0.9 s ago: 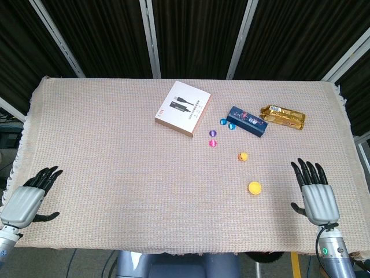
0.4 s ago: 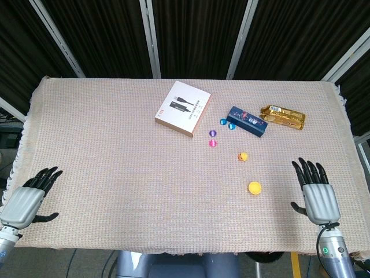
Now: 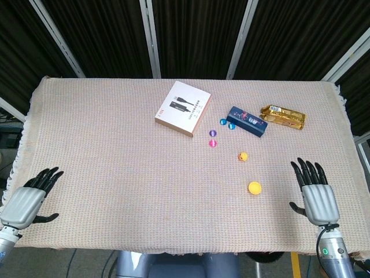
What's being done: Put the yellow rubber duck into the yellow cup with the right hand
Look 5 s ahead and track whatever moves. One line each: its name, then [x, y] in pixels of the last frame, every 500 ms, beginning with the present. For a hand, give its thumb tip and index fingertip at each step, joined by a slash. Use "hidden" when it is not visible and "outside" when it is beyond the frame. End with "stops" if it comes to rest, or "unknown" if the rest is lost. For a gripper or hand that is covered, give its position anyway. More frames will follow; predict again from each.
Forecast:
left robot hand: [58, 214]/[64, 171] [58, 214]/[64, 171] [60, 214]/[65, 172] [62, 216]/[68, 173] [62, 217]/[69, 175] [65, 219]/[74, 177] [68, 220]/[78, 178] stops
right robot hand: [290, 203]/[291, 162] [283, 201]/[284, 162] [279, 190]/[277, 152] [260, 176]/[258, 144] [250, 175]/[248, 147] [248, 170]/[246, 148] [246, 166]/[245, 151] [246, 164]/[245, 155] [246, 164]/[246, 156] [246, 165]/[244, 154] [242, 166]/[241, 153]

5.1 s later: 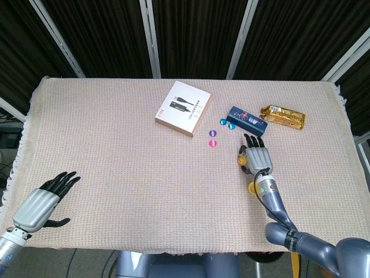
yellow rubber duck: [242, 160] [244, 160] [250, 159] [263, 162] [268, 172] [266, 179] [263, 184] [260, 187] [257, 188] stops
right robot hand: [242, 166]/[240, 153] [243, 165]/[242, 156] [249, 164]/[248, 155] [262, 168]/[261, 158] [267, 177]/[266, 167] [265, 184]/[264, 174] [262, 190]/[261, 179] [259, 193]/[258, 182] [256, 194]/[255, 183] [254, 193]/[253, 182] [255, 194]/[253, 177]

